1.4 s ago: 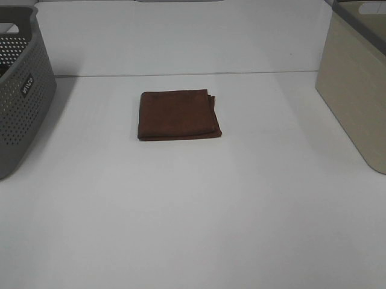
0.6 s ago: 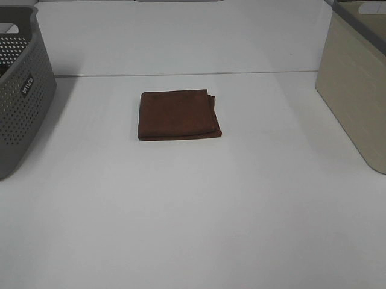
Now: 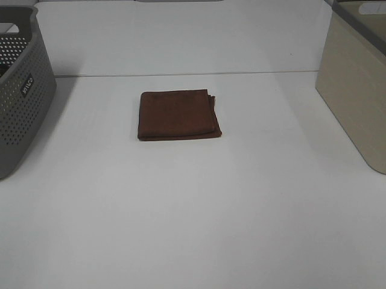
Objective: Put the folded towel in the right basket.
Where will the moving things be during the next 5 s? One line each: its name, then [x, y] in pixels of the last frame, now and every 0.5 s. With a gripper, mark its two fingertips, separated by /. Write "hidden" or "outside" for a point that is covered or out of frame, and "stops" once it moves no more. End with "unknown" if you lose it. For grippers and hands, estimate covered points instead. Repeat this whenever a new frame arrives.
black robot gripper: outside outside outside outside outside outside outside outside [313, 14]/[346, 17] [260, 54]/[289, 62] [213, 90]/[239, 102]

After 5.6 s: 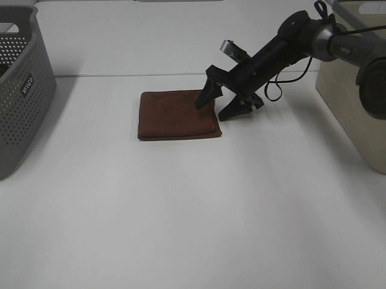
folded brown towel: [178, 115] [180, 113] [199, 78] [250, 23] hidden [379, 27] hidden hidden hidden hidden hidden
black robot gripper: [197, 108]/[221, 119] [200, 113]/[207, 113] [201, 63]/[207, 63] outside outside outside outside outside outside outside outside

